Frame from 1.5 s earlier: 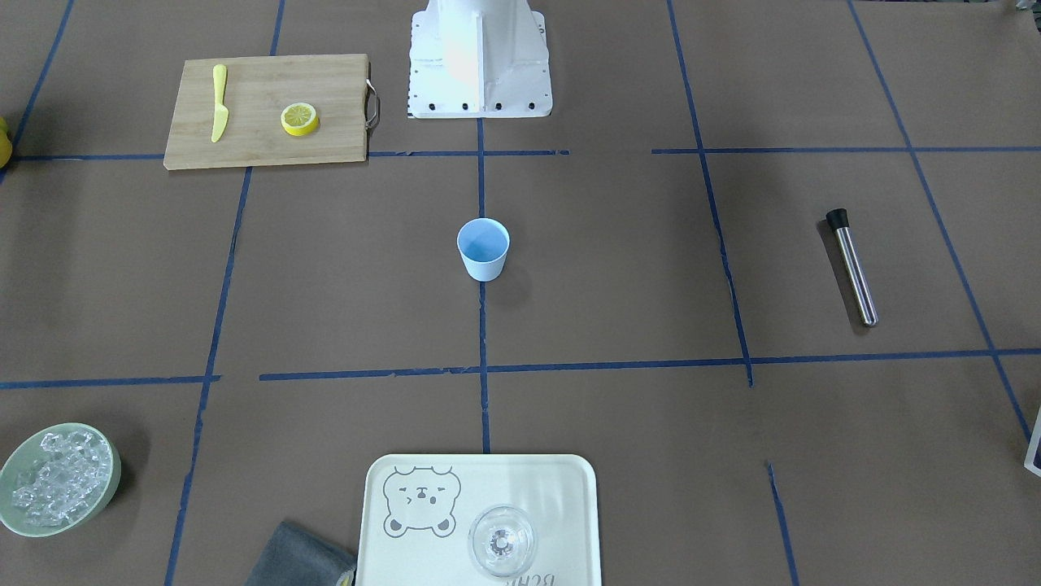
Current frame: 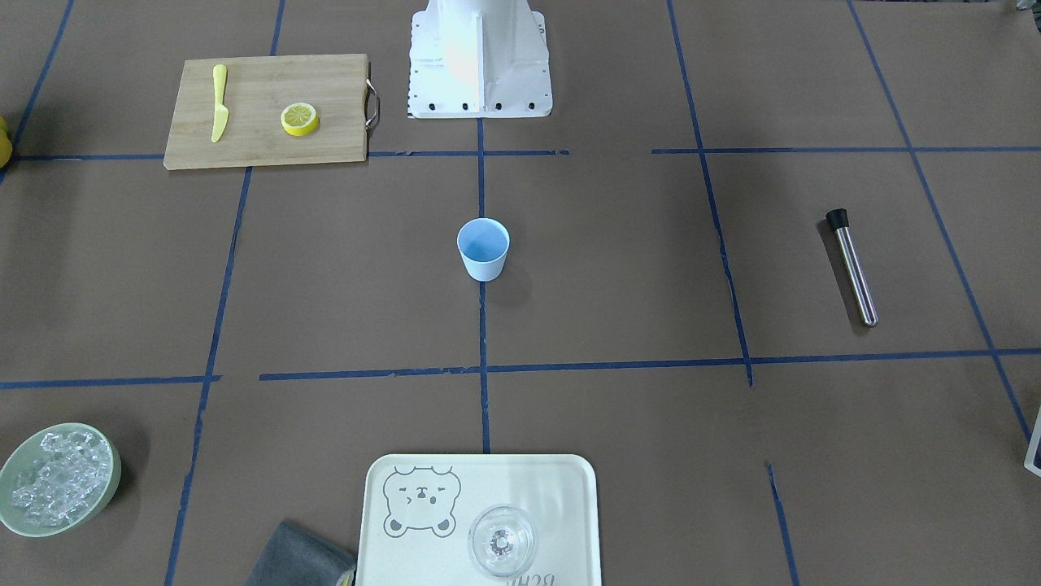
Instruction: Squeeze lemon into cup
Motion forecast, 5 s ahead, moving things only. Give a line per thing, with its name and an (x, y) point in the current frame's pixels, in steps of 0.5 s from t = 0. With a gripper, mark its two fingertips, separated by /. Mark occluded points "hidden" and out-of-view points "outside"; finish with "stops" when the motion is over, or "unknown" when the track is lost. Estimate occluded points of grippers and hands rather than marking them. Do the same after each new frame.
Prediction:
robot's right gripper: outside outside outside (163, 178)/(105, 188) (272, 134)/(219, 139) (318, 113)/(269, 114) (331, 112)/(282, 109) (325, 116)/(277, 112) (321, 119)/(274, 114) (316, 121)/(274, 116) (313, 122)/(280, 119)

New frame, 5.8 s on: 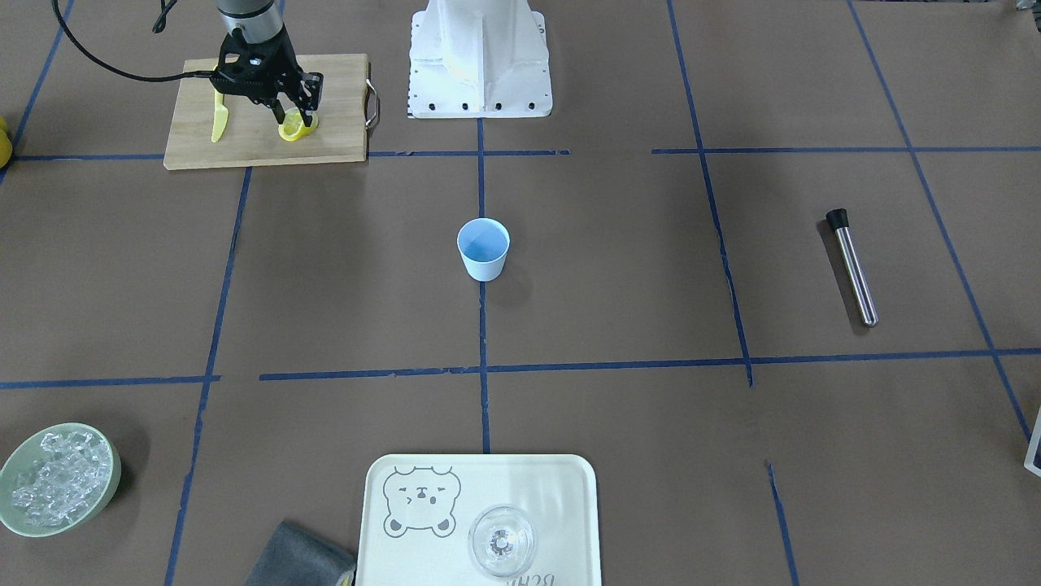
lemon slice: (293, 119) (288, 116) (294, 114) (319, 114) (355, 136) (400, 172) (447, 212) (476, 239) (480, 246) (483, 253) (483, 254)
robot's left gripper: outside outside outside outside outside outside outside outside outside outside outside/(1013, 244)
robot's right gripper: (307, 124)/(282, 122) (301, 116)/(274, 113) (304, 109)/(275, 107) (327, 106)/(298, 106) (385, 143)/(354, 143) (439, 187)/(405, 186) (484, 224)/(449, 221) (494, 240)/(459, 236) (499, 236)/(459, 231) (499, 229)/(452, 224) (426, 222)/(373, 216)

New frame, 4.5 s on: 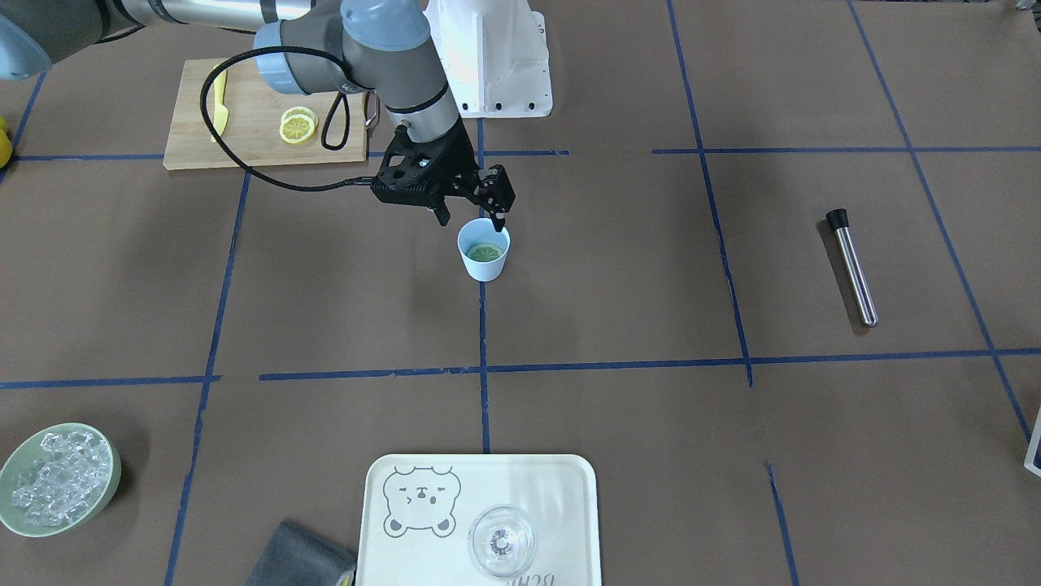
steel muddler with black tip: (852, 267) (852, 267) (852, 267) (852, 267) (852, 267) (852, 267) (852, 267) (837, 260) (814, 250) (742, 234) (617, 211)
robot's left gripper: outside outside/(1003, 247) (905, 278)/(854, 267) (904, 284)/(852, 277) (902, 292)/(850, 288) (887, 295)/(838, 289) (876, 300)/(844, 297) (862, 300)/(844, 298) (842, 295)/(825, 291) (751, 268)/(733, 259) (607, 245)/(589, 231)
robot's right gripper: (498, 228)/(451, 223) (419, 222)/(366, 217) (330, 225)/(275, 221) (318, 223)/(262, 220) (319, 222)/(263, 219) (320, 219)/(264, 217) (319, 220)/(264, 217) (320, 219)/(264, 217) (319, 219)/(263, 216) (300, 216)/(244, 213) (269, 222)/(212, 218)

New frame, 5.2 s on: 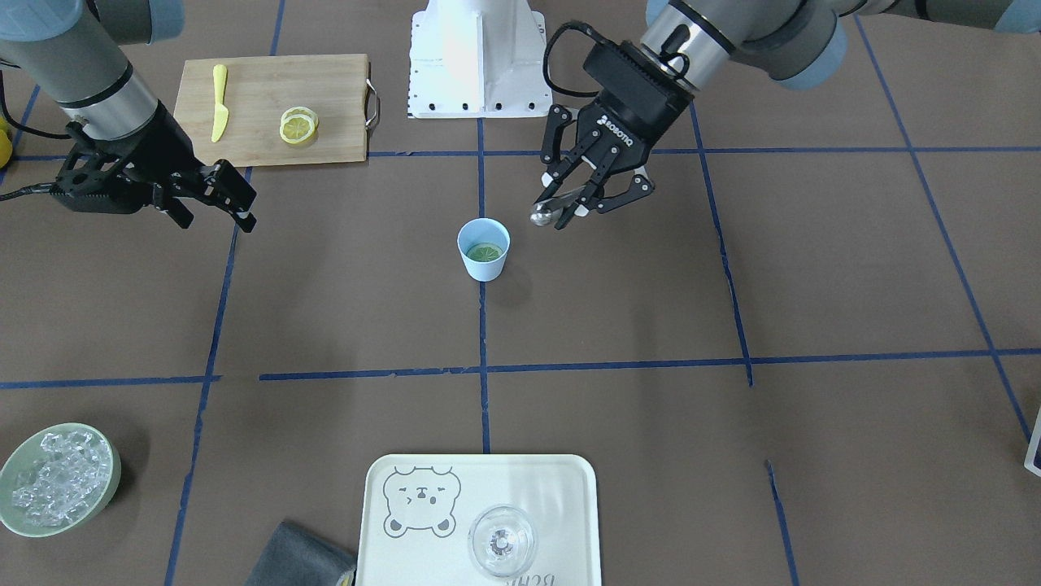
steel muddler with black tip: (563, 202) (528, 211) (494, 220) (469, 228) (471, 236) (470, 235) (463, 217) (456, 199) (505, 225) (572, 251) (677, 254)
robot's left gripper: (562, 230)/(544, 214) (483, 213)/(464, 199) (470, 222)/(450, 210) (464, 240)/(446, 228) (466, 248)/(449, 238) (467, 250)/(450, 240) (449, 226)/(432, 215) (447, 204)/(428, 192) (487, 241)/(467, 231) (578, 279)/(558, 270) (700, 286)/(680, 279)
robot's right gripper: (254, 226)/(197, 223) (235, 229)/(176, 227) stops

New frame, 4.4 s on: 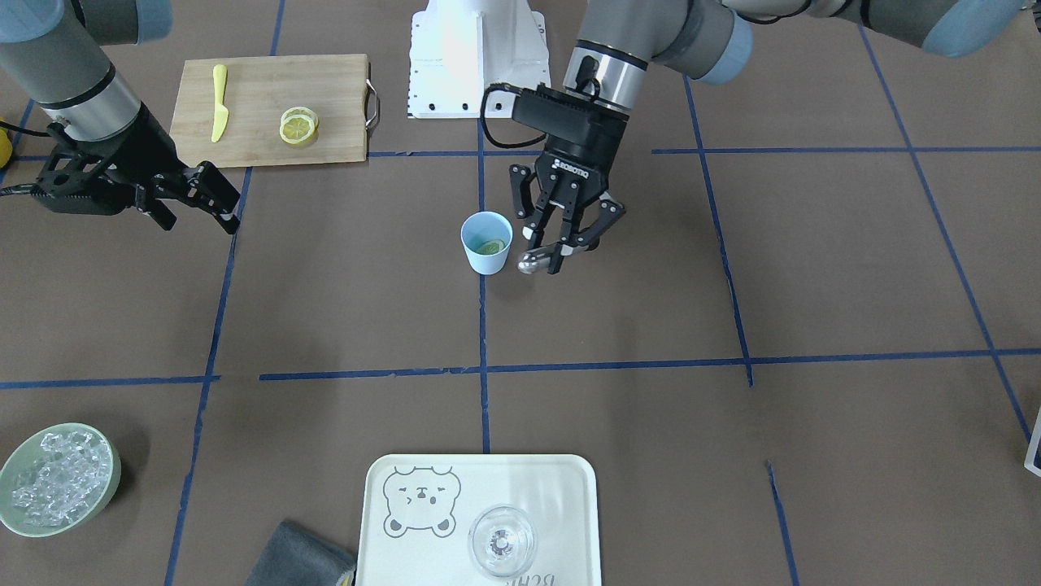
steel muddler with black tip: (550, 251) (655, 253) (760, 256) (823, 257) (837, 258) (839, 261) (839, 263) (837, 264) stops
robot's left gripper: (549, 274)/(528, 264) (672, 286)/(652, 279) (798, 293)/(779, 291) (839, 290)/(822, 291) (850, 292)/(834, 293) (852, 294)/(836, 295) (852, 295)/(836, 296) (851, 296)/(835, 297) (847, 298)/(831, 298) (837, 296)/(819, 296) (853, 292)/(807, 291)

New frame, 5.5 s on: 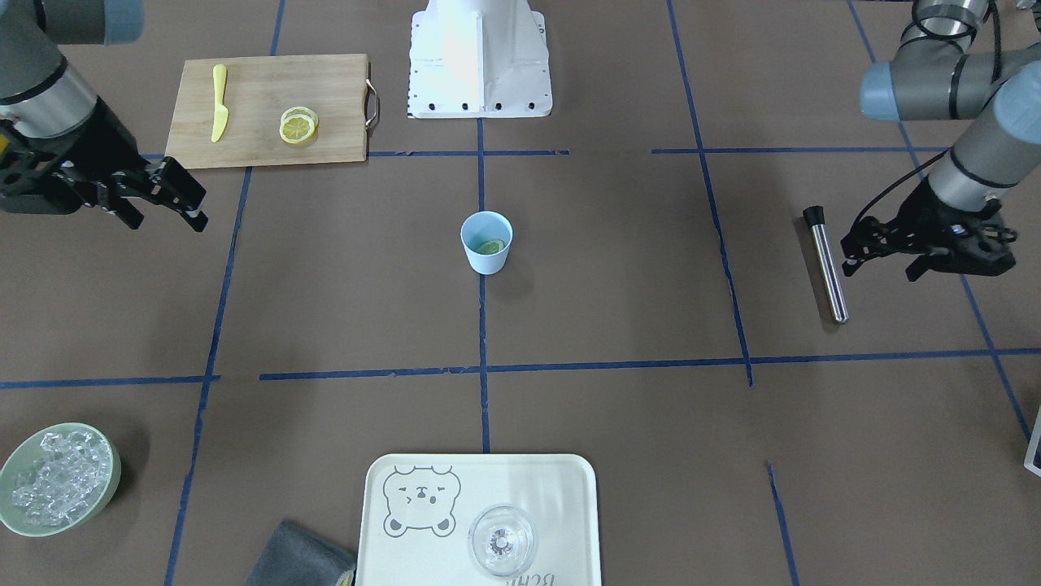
robot's left gripper: (913, 276)/(854, 271) (1034, 254)/(970, 241) outside/(1028, 217) outside/(1032, 205) outside/(1039, 199) outside/(1038, 189) outside/(1039, 183) outside/(1039, 179) outside/(1039, 177) outside outside
robot's right gripper: (201, 226)/(141, 224) (36, 247)/outside outside outside outside outside stops

